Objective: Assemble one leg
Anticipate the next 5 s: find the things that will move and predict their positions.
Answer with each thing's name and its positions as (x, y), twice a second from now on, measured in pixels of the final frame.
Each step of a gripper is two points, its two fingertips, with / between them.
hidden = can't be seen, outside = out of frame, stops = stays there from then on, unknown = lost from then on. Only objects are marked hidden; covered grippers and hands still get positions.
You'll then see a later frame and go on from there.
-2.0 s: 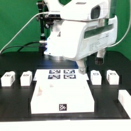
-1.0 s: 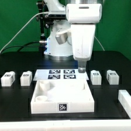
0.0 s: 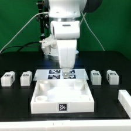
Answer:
white square tabletop: (62, 95) (62, 95) (62, 95) (62, 95) (61, 97) (61, 97) (70, 102) (87, 106) (91, 107) (95, 108) (95, 108)
gripper: (65, 76)/(64, 68) (63, 83)/(63, 74) (60, 90)/(60, 80) (61, 90)/(61, 82) (61, 86)/(61, 85) (61, 86)/(61, 85) (69, 89)/(68, 88) (87, 94)/(87, 93) (92, 96)/(91, 95) (92, 99)/(90, 93) (92, 101)/(89, 91)

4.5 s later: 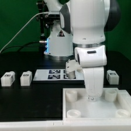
gripper: (92, 99)/(90, 93) (92, 101)/(89, 91) (92, 101)/(89, 90) (98, 85)/(105, 77) (114, 79)/outside (112, 78)/outside (110, 74)/(130, 72) (111, 72)/(130, 70) (108, 77)/(127, 75) (107, 78)/(125, 77) (111, 78)/(121, 77)

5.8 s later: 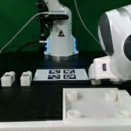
white table leg with tags: (115, 77) (114, 71) (115, 59) (119, 58) (113, 55) (119, 56) (125, 63) (129, 72) (124, 81) (124, 92) (124, 96)
gripper: (112, 78)/(120, 77) (111, 74)/(120, 73) (110, 59)/(120, 57) (114, 55)/(124, 53) (108, 49)/(120, 47) (114, 50)/(126, 48) (122, 55)/outside (127, 65)/outside (119, 74)/outside (119, 84)/outside (118, 88)/(130, 86)

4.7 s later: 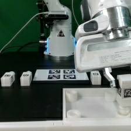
white table leg with tags: (125, 94) (123, 97) (124, 99) (123, 100) stops
gripper: (119, 87)/outside (116, 90)/(129, 88) (118, 93)/(130, 91) (113, 93)/outside (110, 94)/outside (110, 94)/outside (110, 78)/outside (108, 83)/outside (111, 79)/outside (107, 77)/outside (111, 81)/outside

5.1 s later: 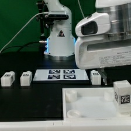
gripper: (112, 83)/outside (107, 92)/outside (114, 92)/(128, 91) (115, 93)/(128, 92) (116, 91)/(126, 95) (120, 90)/(124, 96) (120, 88)/(130, 97) (115, 90)/outside (113, 92)/outside (118, 91)/outside (122, 90)/outside

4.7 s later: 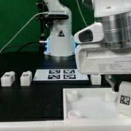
gripper: (120, 91)/outside (122, 90)/outside (123, 89)/outside (120, 89)/outside (115, 92)/outside (116, 93)/outside (118, 92)/outside (115, 91)/(127, 94) (121, 88)/(126, 93) (119, 87)/outside (112, 90)/outside

